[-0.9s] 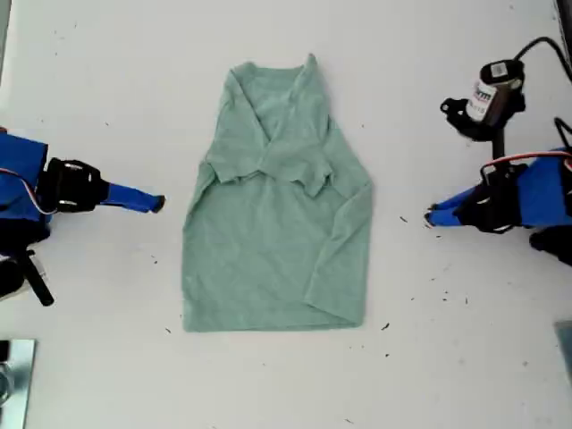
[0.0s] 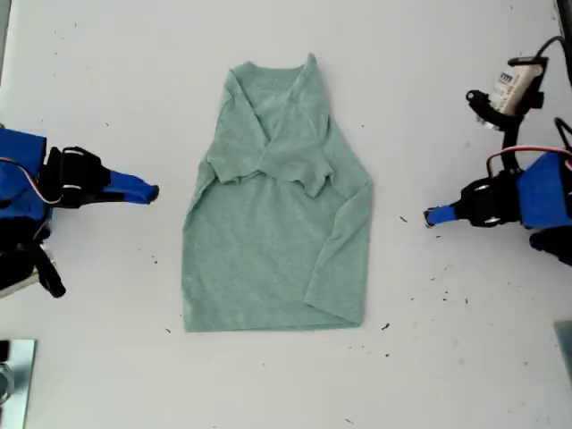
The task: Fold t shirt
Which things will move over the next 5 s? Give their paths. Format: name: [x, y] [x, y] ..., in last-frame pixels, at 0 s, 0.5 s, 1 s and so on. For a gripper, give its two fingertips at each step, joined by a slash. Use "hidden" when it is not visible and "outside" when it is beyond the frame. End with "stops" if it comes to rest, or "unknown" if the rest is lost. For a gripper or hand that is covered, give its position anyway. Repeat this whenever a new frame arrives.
green t-shirt: [277, 213] [277, 213] [277, 213] [277, 213] [277, 213] [277, 213] [271, 214] [253, 221] [270, 209] stops
robot's left gripper: [154, 202]/[155, 201] [139, 226]/[139, 226] [122, 289]/[122, 289] [134, 306]/[175, 301] [164, 287]/[199, 284] [177, 286]/[194, 286] [179, 287]/[180, 287] [174, 283]/[175, 283] [262, 277]/[263, 277] [271, 283]/[296, 294] [177, 265]/[187, 266]
robot's right gripper: [437, 215]/[432, 216] [434, 217]/[432, 217] [432, 215]/[430, 214] [432, 215]/[429, 215] [432, 219]/[430, 219] [433, 225]/[430, 225] [436, 227]/[434, 227] stops

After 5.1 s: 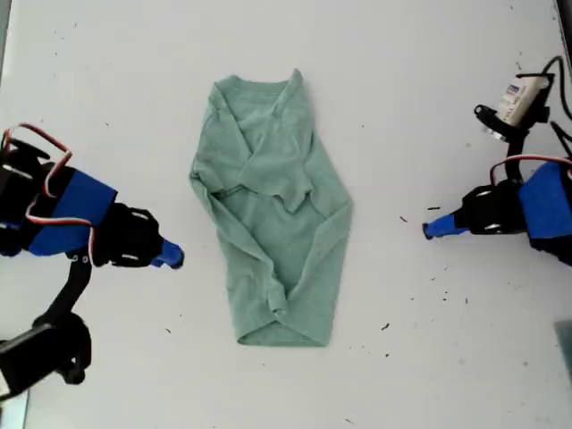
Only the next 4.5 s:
green t-shirt: [272, 208] [272, 208] [272, 208] [272, 208] [272, 208] [269, 220] [258, 269] [253, 218] [247, 192] [250, 192]
robot's left gripper: [170, 263]/[176, 263] [130, 258]/[130, 258] [186, 290]/[195, 291] [207, 308]/[237, 318] [231, 301]/[259, 310] [235, 306]/[236, 306] [231, 378]/[231, 379] [243, 261]/[243, 261] [187, 189]/[206, 181] [149, 191]/[160, 178]
robot's right gripper: [438, 231]/[432, 230] [439, 234]/[437, 234] [382, 254]/[367, 260] [347, 284]/[302, 304] [344, 289]/[307, 305] [340, 304]/[336, 306] [337, 330]/[334, 334] [288, 177]/[285, 178] [259, 140]/[239, 148] [387, 132]/[376, 131]

